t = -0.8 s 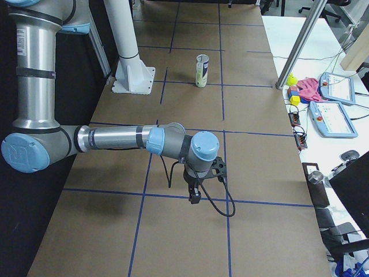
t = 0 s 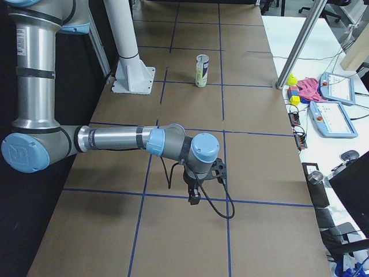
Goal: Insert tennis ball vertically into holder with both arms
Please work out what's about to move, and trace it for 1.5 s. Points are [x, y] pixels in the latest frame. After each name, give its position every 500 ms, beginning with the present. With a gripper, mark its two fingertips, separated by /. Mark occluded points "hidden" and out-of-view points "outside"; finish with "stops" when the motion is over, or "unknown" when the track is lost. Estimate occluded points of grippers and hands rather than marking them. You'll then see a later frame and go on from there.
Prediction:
robot's left gripper: outside/[219, 2] outside stops

